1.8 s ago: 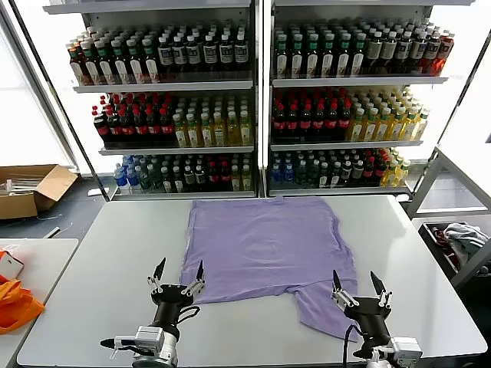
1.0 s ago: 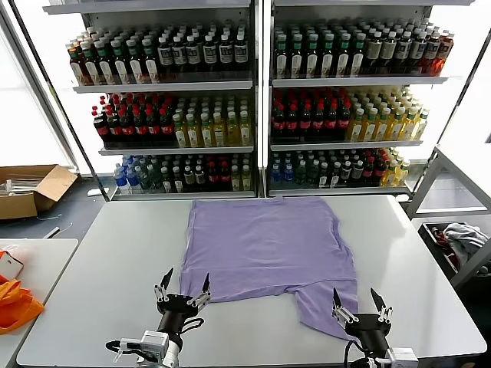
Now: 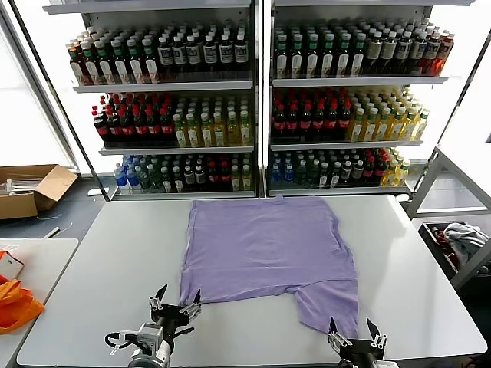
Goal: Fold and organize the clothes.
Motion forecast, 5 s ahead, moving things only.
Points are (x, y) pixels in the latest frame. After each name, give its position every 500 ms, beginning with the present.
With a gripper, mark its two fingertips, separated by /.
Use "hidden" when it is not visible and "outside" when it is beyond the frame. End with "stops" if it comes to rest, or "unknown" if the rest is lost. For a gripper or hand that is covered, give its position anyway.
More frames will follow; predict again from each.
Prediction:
purple T-shirt: (272, 256) (272, 256) (272, 256) (272, 255) (269, 247) (266, 236) stops
robot's left gripper: (169, 285)/(200, 290) (175, 293)/(202, 297) (189, 300)/(197, 301) (196, 298)/(198, 298) (192, 271)/(194, 271) (192, 246)/(194, 246) (195, 239)/(197, 239) (183, 232)/(197, 234) (174, 241)/(203, 245) (173, 251)/(202, 255) (168, 255)/(197, 258)
robot's right gripper: (363, 324)/(328, 322) (358, 329)/(326, 327) (346, 328)/(335, 328) (344, 308)/(342, 308) (343, 268)/(341, 268) (336, 236)/(334, 236) (324, 231)/(322, 231) (332, 223)/(314, 220) (359, 236)/(330, 231) (365, 245)/(336, 241) (358, 253)/(330, 250)

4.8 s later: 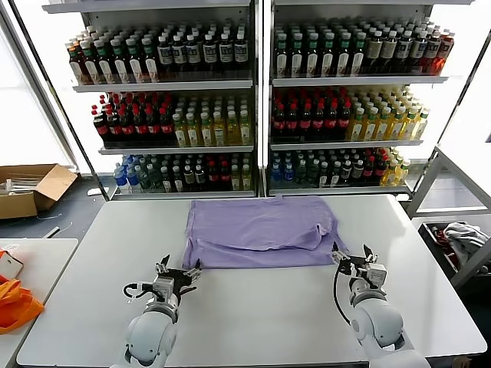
purple T-shirt: (263, 233) (264, 234) (265, 234) (265, 249) (265, 268) (265, 283) (264, 286) stops
robot's left gripper: (170, 255)/(198, 258) (175, 259)/(198, 261) (189, 265)/(195, 265) (182, 266)/(184, 266) (169, 290)/(171, 290) (163, 321)/(165, 321) (161, 319)/(182, 321) (148, 264)/(185, 272) (171, 236)/(200, 248) (167, 231)/(194, 239) (166, 234)/(191, 241)
robot's right gripper: (361, 250)/(332, 247) (351, 256)/(333, 254) (339, 261)/(336, 261) (339, 263)/(337, 263) (351, 300)/(348, 300) (363, 319)/(347, 318) (377, 314)/(342, 309) (373, 252)/(339, 251) (345, 215)/(317, 222) (334, 206)/(308, 212) (321, 212)/(296, 216)

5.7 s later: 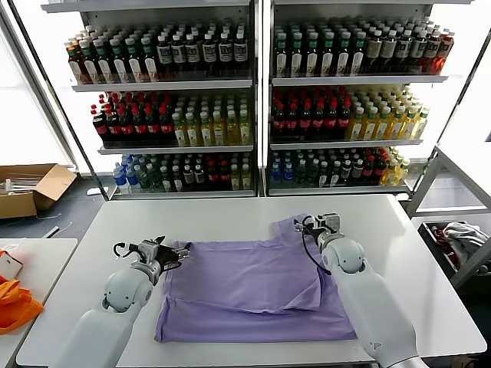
purple T-shirt: (262, 288) (262, 288) (262, 288) (262, 288) (262, 288) (262, 298) (262, 306) stops
robot's left gripper: (166, 237)/(191, 243) (175, 243)/(189, 247) (186, 247)/(187, 247) (182, 236)/(184, 236) (181, 241)/(183, 241) (183, 262)/(185, 262) (184, 284)/(186, 284) (183, 290)/(184, 290) (176, 275)/(191, 280) (151, 270)/(184, 274) (152, 287)/(185, 288)
robot's right gripper: (317, 220)/(293, 223) (311, 228)/(298, 229) (307, 230)/(305, 230) (308, 213)/(306, 213) (318, 222)/(316, 222) (339, 254)/(336, 254) (340, 277)/(338, 277) (339, 289)/(336, 289) (351, 288)/(334, 288) (377, 266)/(343, 264) (381, 250)/(347, 248)

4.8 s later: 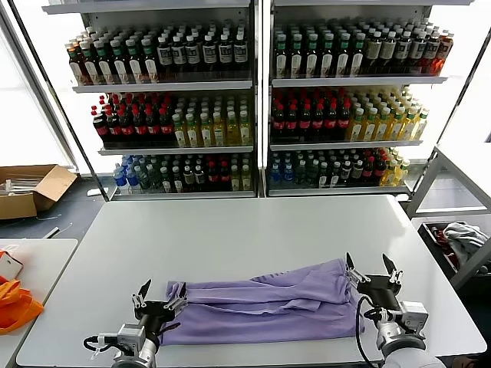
purple T-shirt: (262, 307) (262, 307) (262, 307) (248, 305) (171, 294) (127, 290) (139, 291) (150, 292) (163, 294) stops
robot's left gripper: (152, 281)/(185, 283) (156, 294)/(185, 294) (171, 299)/(180, 300) (165, 294)/(167, 294) (76, 259)/(78, 259) (33, 241)/(36, 241) (131, 259)/(133, 260) (182, 271)/(184, 272) (197, 277)/(210, 282) (181, 263)/(212, 269) (113, 260)/(148, 263)
robot's right gripper: (382, 254)/(347, 252) (380, 248)/(345, 246) (383, 245)/(348, 243) (386, 241)/(350, 238) (379, 237)/(344, 234) (381, 240)/(346, 237) (379, 244)/(343, 241) (378, 254)/(342, 250) (373, 255)/(337, 252) (370, 254)/(334, 251) (359, 251)/(325, 249)

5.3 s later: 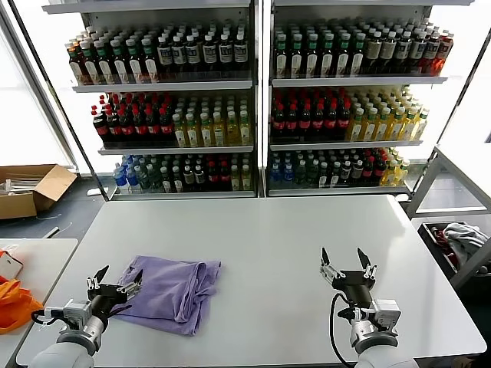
purple T-shirt: (163, 294) (164, 294) (167, 294) (161, 293) (126, 285) (77, 270) (141, 269) (205, 274) (219, 276) stops
robot's left gripper: (110, 266)/(143, 269) (112, 270)/(143, 272) (128, 282)/(146, 282) (133, 285)/(135, 285) (77, 270)/(79, 270) (34, 240)/(37, 240) (170, 253)/(172, 253) (247, 259)/(253, 262) (239, 245)/(264, 252) (181, 242)/(214, 249) (154, 252)/(187, 259)
robot's right gripper: (357, 252)/(323, 251) (354, 254)/(320, 253) (353, 252)/(319, 251) (353, 252)/(319, 251) (349, 249)/(315, 248) (349, 248)/(315, 247) (370, 259)/(335, 255) (379, 269)/(343, 264) (350, 272)/(318, 268) (291, 277)/(264, 272) (269, 284)/(248, 279)

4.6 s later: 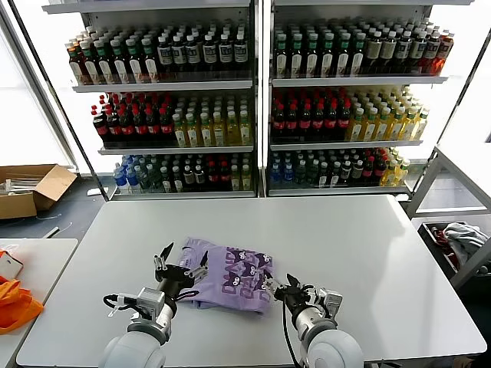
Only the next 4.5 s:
purple T-shirt: (220, 277) (220, 277) (219, 276) (219, 276) (219, 276) (219, 276) (221, 276) (230, 275) (251, 271) (281, 265)
robot's left gripper: (173, 244)/(206, 251) (151, 253)/(185, 261) (152, 265)/(185, 276) (163, 285)/(193, 302) (173, 290)/(200, 309) (177, 287)/(205, 304) (167, 280)/(195, 295) (152, 279)/(180, 292) (130, 263)/(162, 272) (124, 252)/(159, 256)
robot's right gripper: (283, 279)/(260, 275) (267, 285)/(248, 280) (258, 285)/(254, 284) (256, 283)/(253, 282) (257, 282)/(255, 282) (255, 284)/(252, 284) (255, 285)/(253, 285) (267, 276)/(265, 275) (291, 265)/(289, 265) (326, 259)/(320, 258)

